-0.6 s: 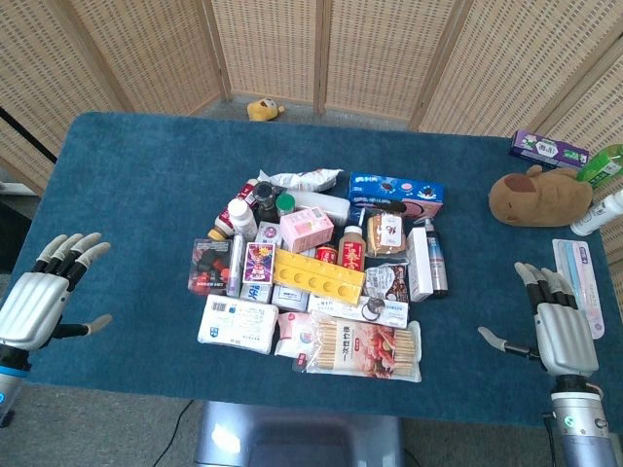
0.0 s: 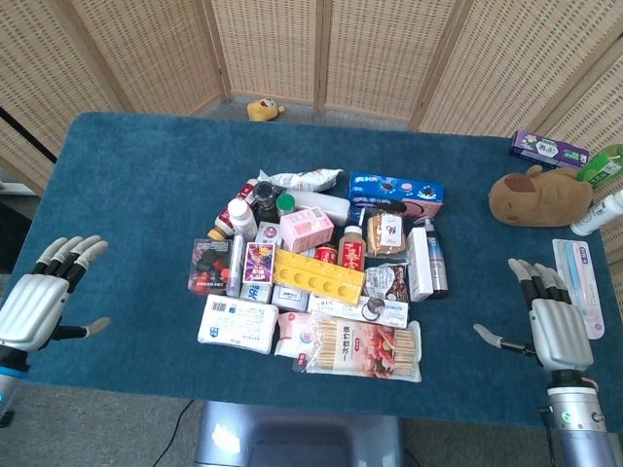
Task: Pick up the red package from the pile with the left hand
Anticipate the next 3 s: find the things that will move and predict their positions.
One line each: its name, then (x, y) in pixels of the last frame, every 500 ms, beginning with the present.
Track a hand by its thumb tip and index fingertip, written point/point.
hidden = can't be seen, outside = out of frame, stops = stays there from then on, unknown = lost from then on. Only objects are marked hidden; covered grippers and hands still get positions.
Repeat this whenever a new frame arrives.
red and black package: (210, 267) (210, 267) (210, 267) (210, 267) (205, 263) (185, 240) (166, 215)
Costa coffee bottle: (235, 209) (235, 209) (235, 209) (235, 209) (233, 207) (229, 201) (225, 198)
left robot hand: (109, 320)/(107, 244) (135, 314)/(146, 245) (174, 301)/(187, 238) (195, 298)/(209, 237) (195, 290)/(206, 233) (178, 269)/(182, 212) (163, 249)/(161, 188)
right robot hand: (474, 326)/(510, 260) (478, 325)/(515, 260) (490, 323)/(531, 259) (494, 325)/(536, 261) (497, 326)/(540, 263) (495, 326)/(537, 263) (492, 326)/(533, 265)

